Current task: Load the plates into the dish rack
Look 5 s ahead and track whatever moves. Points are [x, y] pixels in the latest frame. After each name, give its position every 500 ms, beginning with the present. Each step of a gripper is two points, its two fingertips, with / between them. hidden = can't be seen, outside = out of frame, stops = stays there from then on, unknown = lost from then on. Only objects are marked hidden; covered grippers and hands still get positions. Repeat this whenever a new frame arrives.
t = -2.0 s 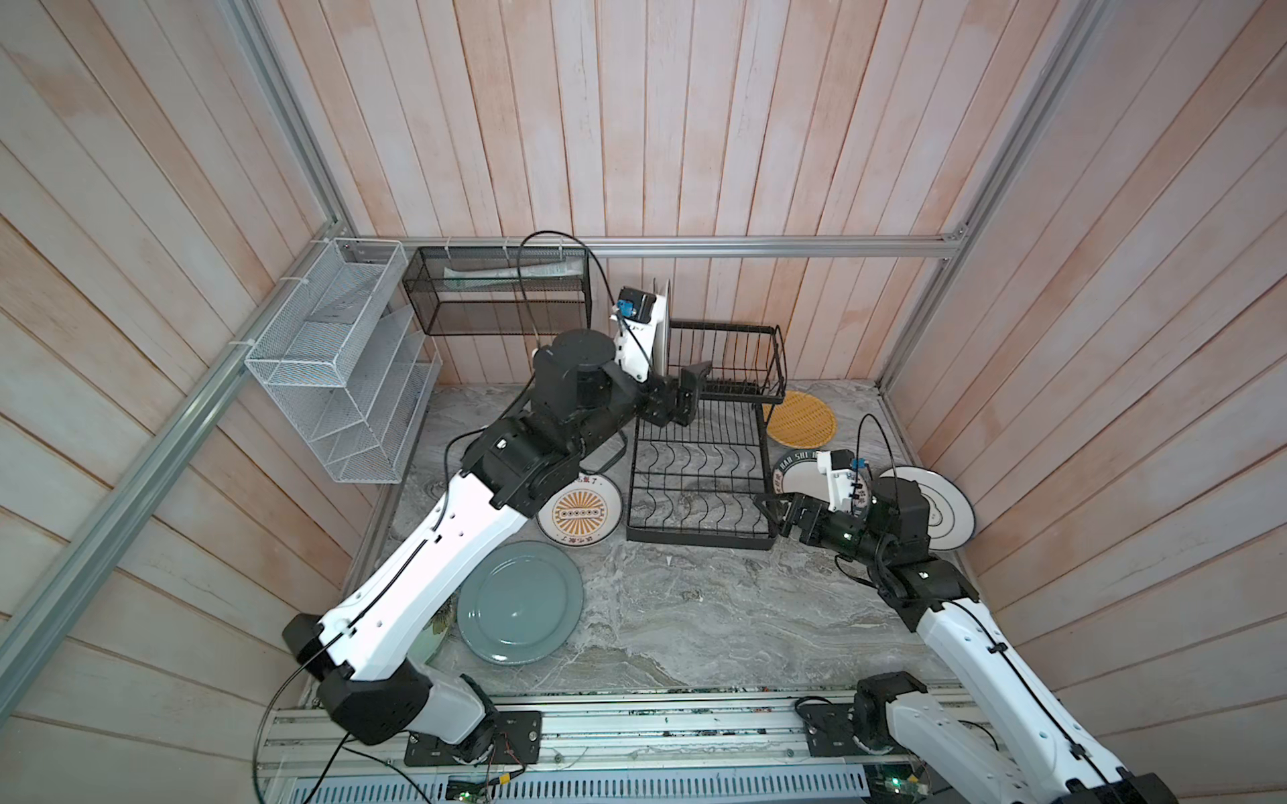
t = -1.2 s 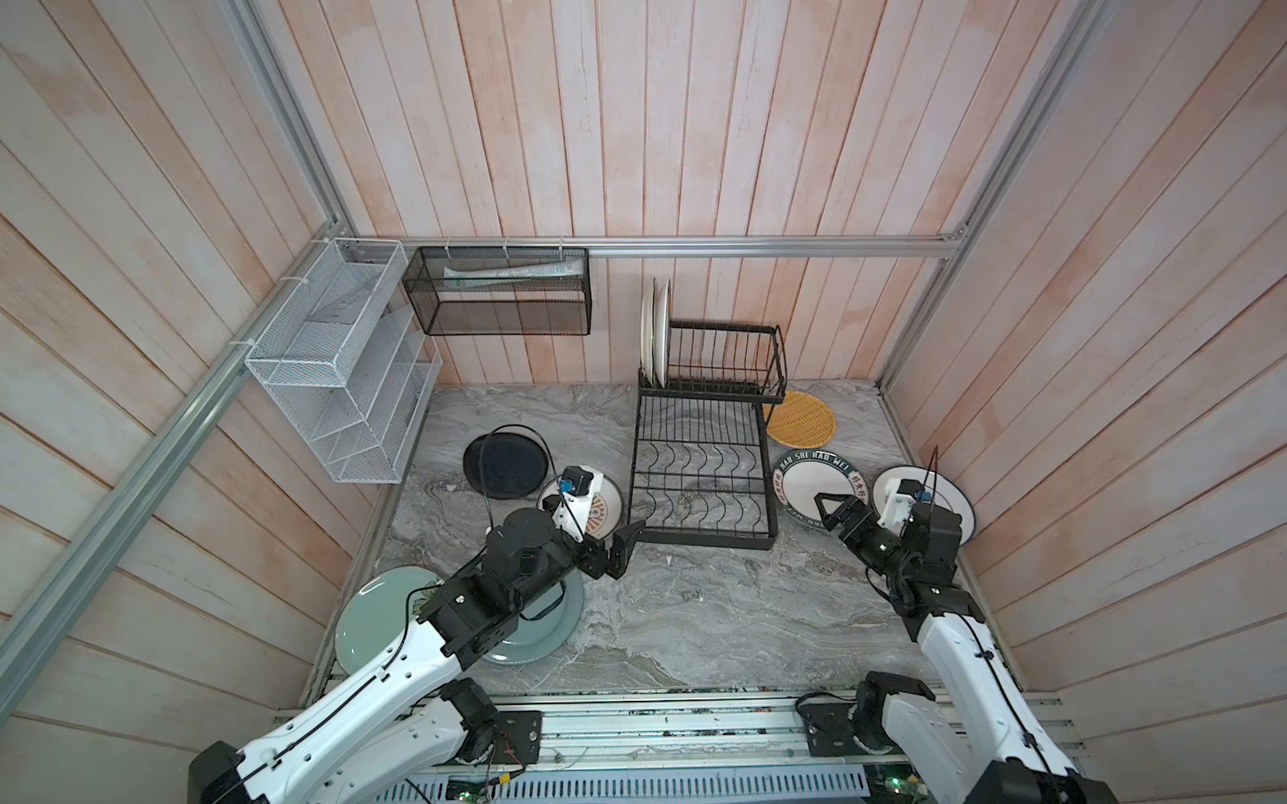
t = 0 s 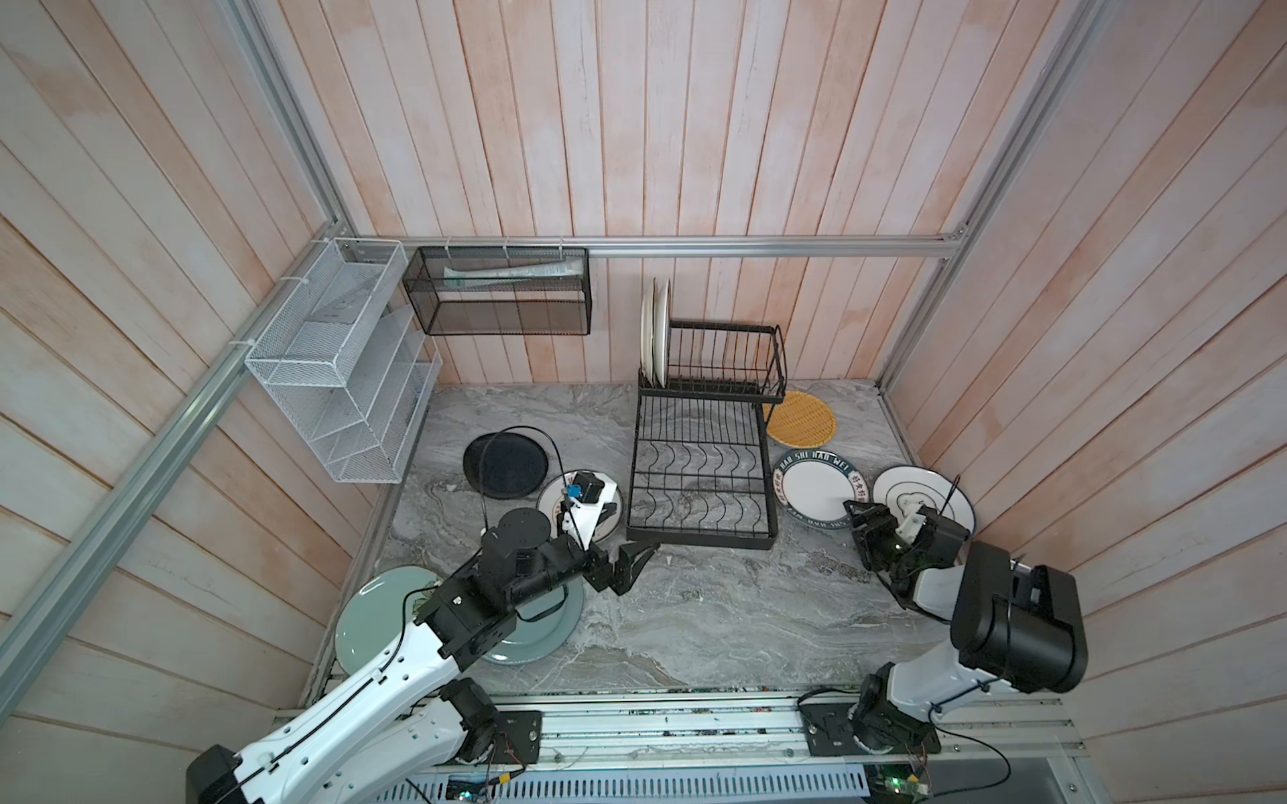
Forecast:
white plate with green lettered rim: [820, 488] [820, 488] [816, 485] [825, 482] [839, 468] [854, 443] [790, 460] [733, 483] [721, 487] [720, 485] [707, 486]
robot's left gripper: [618, 508]/[659, 543] [617, 507]/[657, 542] [614, 505]/[655, 541] [612, 504]/[653, 540] [611, 504]/[652, 540] [614, 505]/[654, 541] [636, 521]/[671, 539] [639, 522]/[665, 524] [675, 525]/[690, 523] [692, 504]/[695, 502] [684, 508]/[685, 507]
robot's right gripper: [845, 505]/[853, 534] [843, 500]/[846, 522] [835, 504]/[835, 516] [838, 520]/[838, 522] [869, 498]/[870, 501] [883, 470]/[884, 472] [829, 479]/[830, 480] [759, 499]/[761, 500] stops

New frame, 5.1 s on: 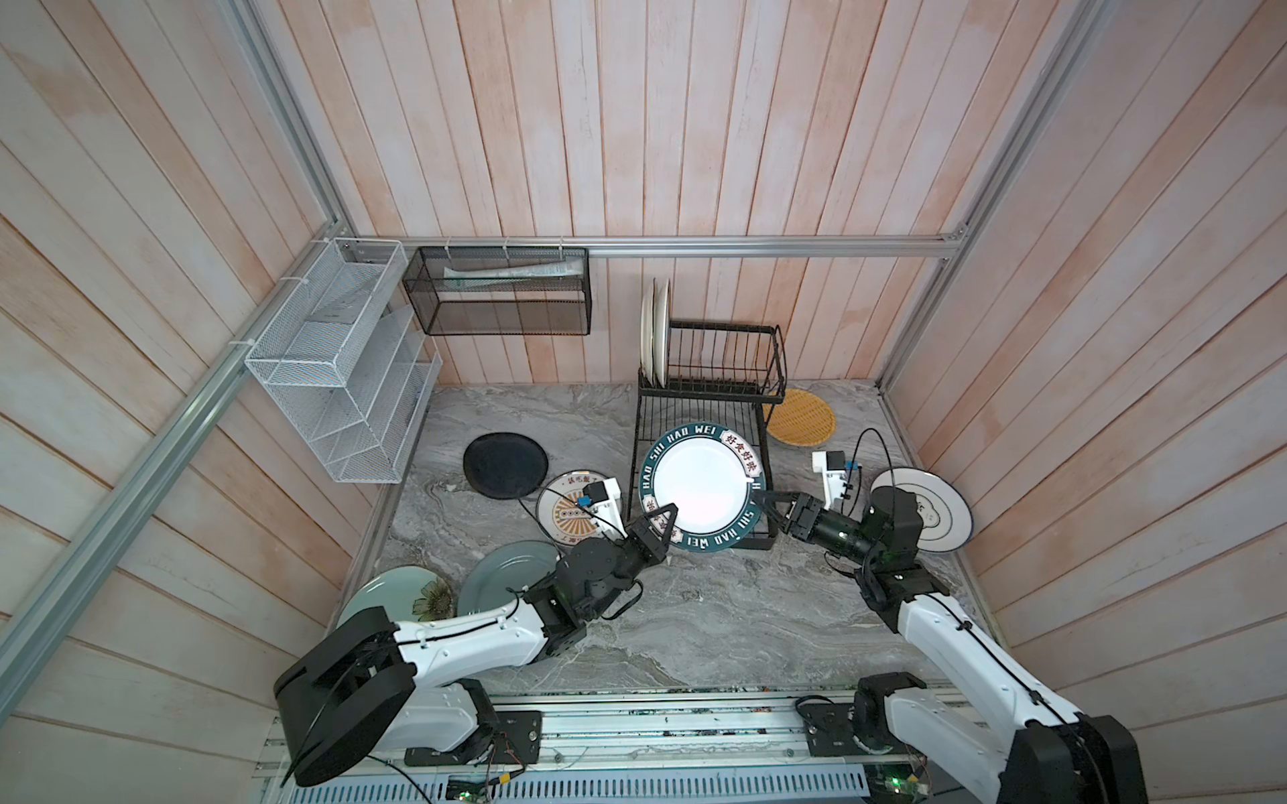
white plate with green lettered rim: [704, 486] [707, 468] [741, 423] [760, 340] [720, 308] [695, 317] [687, 322] stops
robot's left gripper: [674, 508]/[675, 507] [639, 524]/[642, 523] [702, 446]/[707, 447] [732, 356]/[736, 355] [704, 329]/[708, 329] [676, 324]/[679, 324] [671, 334]/[674, 334] stops
robot's right gripper: [754, 494]/[763, 500] [753, 498]/[769, 506] [746, 510]/[766, 509] [748, 513]/[769, 511] [742, 515]/[764, 512] [730, 522]/[753, 518] [728, 524]/[751, 520] [726, 525]/[749, 521] [724, 527]/[747, 521] [718, 532]/[737, 519] [716, 534]/[736, 520]

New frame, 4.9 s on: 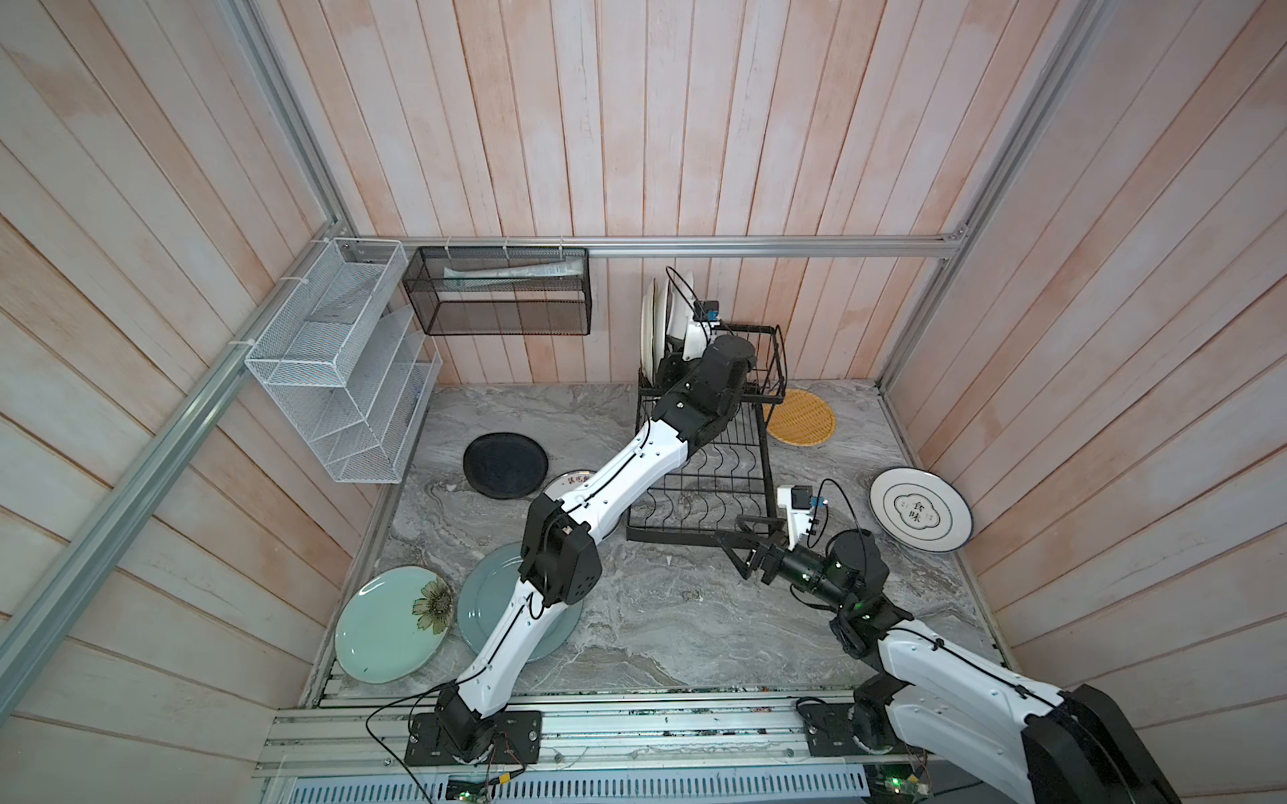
robot's left gripper: [665, 336]/[668, 336] [678, 321]/[681, 321] [678, 319]/[681, 319] [674, 330]/[677, 330] [672, 341]/[674, 341] [670, 346]/[673, 346] [670, 338]/[680, 337] [692, 320]/[707, 319] [636, 332]/[702, 342] [595, 495]/[640, 525] [561, 533]/[608, 553]
robot's right gripper: [716, 533]/[736, 519] [716, 534]/[735, 520] [715, 535]/[735, 521] [715, 535]/[734, 521] [714, 535]/[734, 521] [714, 534]/[734, 520] [714, 535]/[734, 520] [715, 535]/[735, 519] [727, 526]/[751, 508] [750, 497]/[782, 487] [859, 483]/[886, 518]

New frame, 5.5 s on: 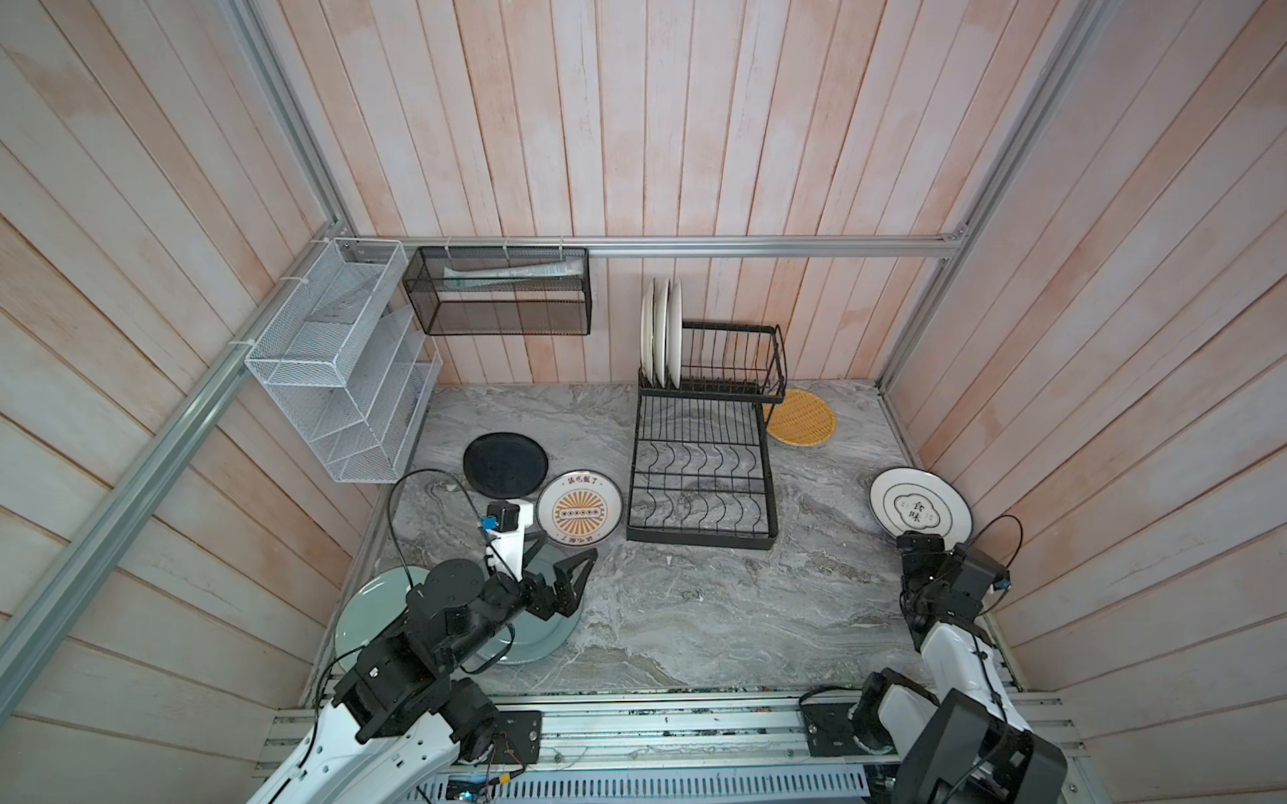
white plate with thin dark rim: [921, 509] [921, 509] [920, 508] [917, 507] [902, 491] [850, 457] [784, 460] [754, 471] [749, 474] [744, 478] [737, 485]
robot's left gripper: [549, 535]/[596, 553] [549, 535]/[596, 553] [549, 535]/[596, 553] [544, 534]/[592, 552] [543, 534]/[591, 551] [551, 535]/[599, 550] [575, 545]/[618, 551] [655, 539]/[683, 535] [709, 509]/[721, 505] [720, 494]/[721, 493] [706, 506]/[707, 505]
robot's right gripper: [910, 534]/[915, 582] [921, 543]/[920, 585] [920, 533]/[916, 562] [912, 549]/[911, 551] [903, 535]/[903, 537] [870, 503]/[871, 505] [795, 505]/[795, 506] [780, 513]/[780, 515] [779, 516]/[779, 517] [777, 516]/[777, 517] [770, 503]/[775, 522]

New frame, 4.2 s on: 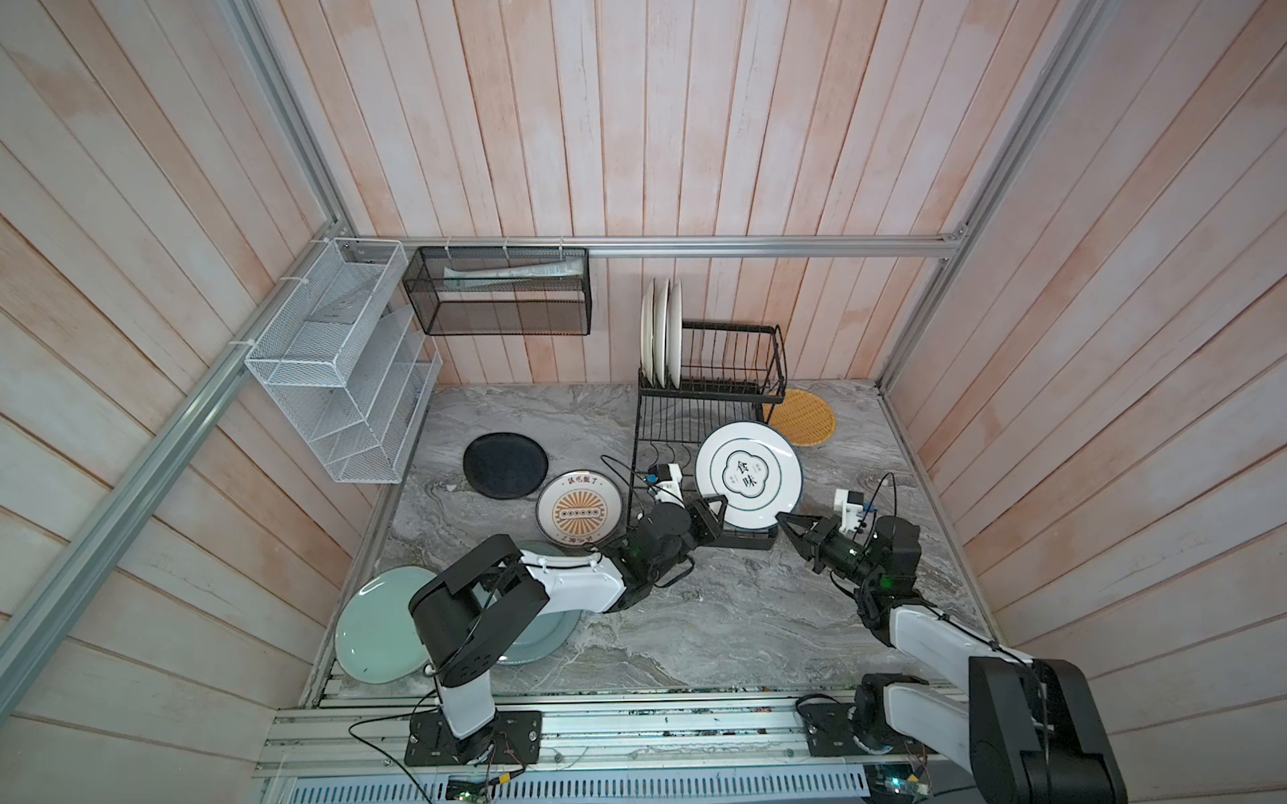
white plate with thin dark rim: [748, 474] [741, 481] [735, 475] [727, 416] [720, 357] [713, 321] [706, 320] [700, 318] stops
robot's left gripper: [714, 503]/[726, 499] [718, 493]/[720, 492] [706, 506]/[707, 505] [698, 450]/[700, 450] [697, 385]/[700, 384] [690, 346]/[693, 345] [686, 324]/[688, 324] stops
robot's right gripper: [778, 515]/[778, 517] [776, 515]/[777, 516] [768, 500]/[775, 518] [769, 495]/[779, 504] [763, 498]/[775, 504] [755, 502]/[769, 508] [750, 505]/[764, 510] [742, 510]/[758, 514] stops

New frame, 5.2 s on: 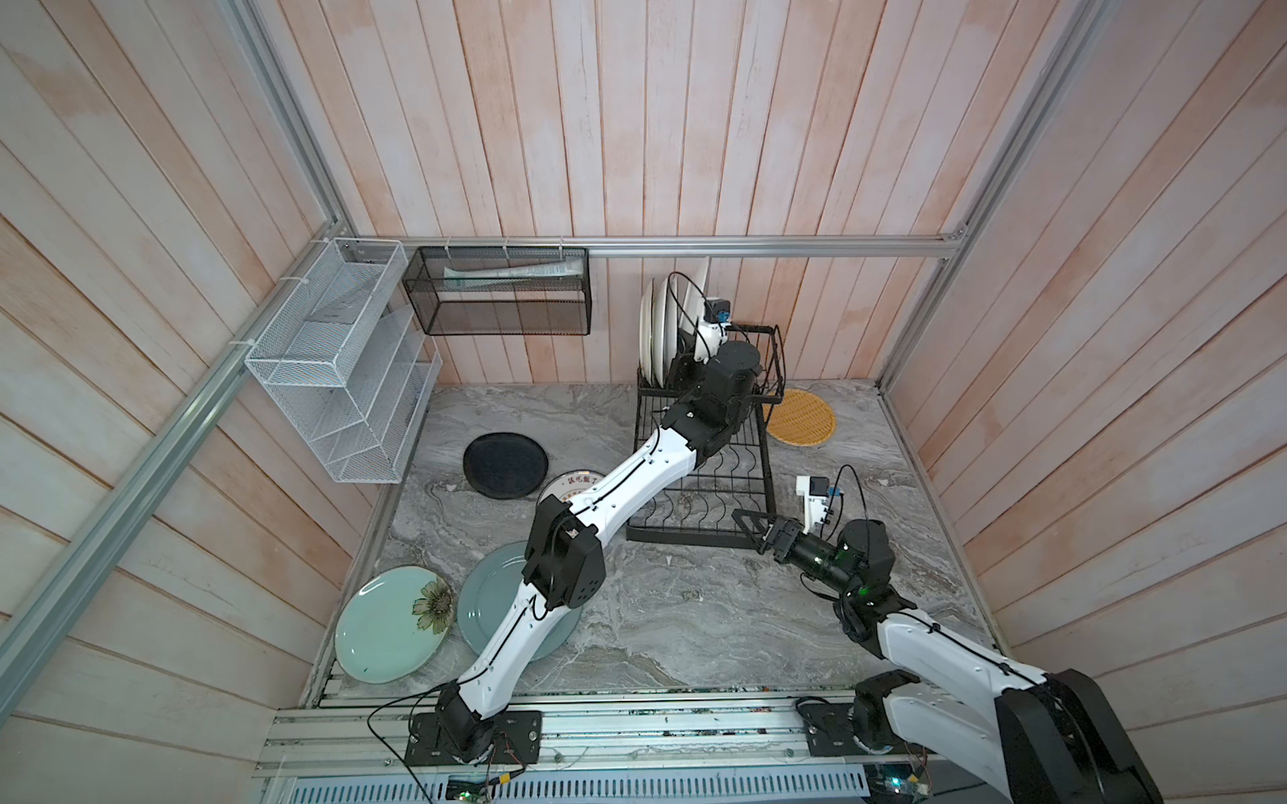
robot's left gripper: [678, 329]/[680, 329] [674, 335]/[677, 335] [675, 341]/[680, 341] [678, 340]/[690, 338] [679, 296]/[718, 291] [625, 312]/[703, 322] [567, 510]/[617, 532] [547, 540]/[596, 559] stops
robot's right gripper: [735, 513]/[751, 516] [735, 512]/[751, 516] [735, 512]/[751, 516] [734, 512]/[751, 516] [736, 511]/[753, 513] [751, 499]/[773, 499] [819, 474]/[838, 498] [818, 473]/[827, 505] [820, 443]/[821, 470] [809, 425]/[809, 444] [812, 438]/[812, 441]

